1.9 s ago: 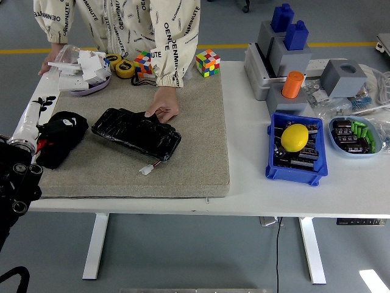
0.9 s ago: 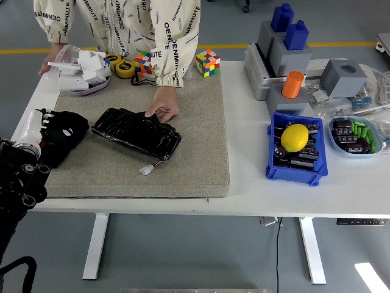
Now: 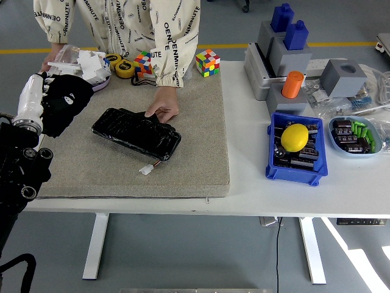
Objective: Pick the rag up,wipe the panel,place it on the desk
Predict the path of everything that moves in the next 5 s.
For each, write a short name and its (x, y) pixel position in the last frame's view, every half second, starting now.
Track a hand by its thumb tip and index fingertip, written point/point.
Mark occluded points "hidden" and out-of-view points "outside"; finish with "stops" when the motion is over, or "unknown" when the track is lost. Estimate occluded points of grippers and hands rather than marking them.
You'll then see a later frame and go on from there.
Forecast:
black rag with red mark: (65, 104) (91, 114) (105, 118) (130, 127) (159, 143) (147, 135) (127, 127) (102, 120) (100, 120) (127, 127) (159, 140)
white and black robot hand: (75, 100)/(58, 77) (102, 109)/(88, 87) (116, 114)/(104, 90) (143, 124)/(132, 101) (174, 142)/(167, 117) (161, 133)/(153, 108) (140, 123)/(128, 99) (113, 115)/(99, 93) (112, 114)/(98, 92) (139, 122)/(128, 99) (174, 137)/(168, 113)

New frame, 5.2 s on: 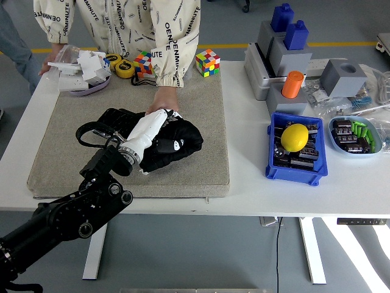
black rag with red mark: (170, 144) (162, 139) (137, 126) (109, 118) (94, 117) (114, 121) (146, 133) (163, 139) (141, 131) (107, 120) (73, 119)
white and black robot hand: (186, 143)/(181, 118) (177, 137)/(172, 113) (150, 122)/(142, 98) (120, 113)/(108, 90) (105, 111)/(92, 89) (125, 116)/(114, 93) (159, 130)/(152, 105) (178, 135)/(173, 111) (153, 127)/(145, 104) (118, 114)/(106, 92) (83, 113)/(67, 93)

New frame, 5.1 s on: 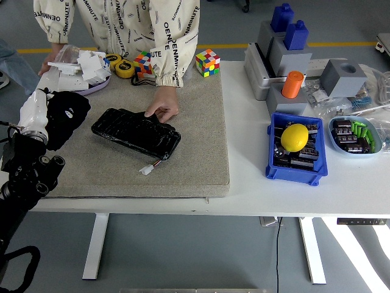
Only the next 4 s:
black rag with red mark: (65, 119) (64, 127) (64, 131) stops
white and black robot hand: (74, 112)/(57, 93) (76, 119)/(52, 94) (71, 104)/(43, 81) (52, 77)/(26, 65) (31, 69)/(10, 62) (24, 64)/(5, 59) (21, 63)/(4, 58) (23, 64)/(6, 58) (27, 63)/(10, 58)
human hand on the left: (56, 67)/(40, 74) (56, 67)/(40, 74) (56, 67)/(40, 74) (56, 67)/(40, 74) (56, 67)/(40, 74) (57, 67)/(40, 74) (62, 66)/(42, 74) (68, 64)/(46, 73) (67, 64)/(47, 71)

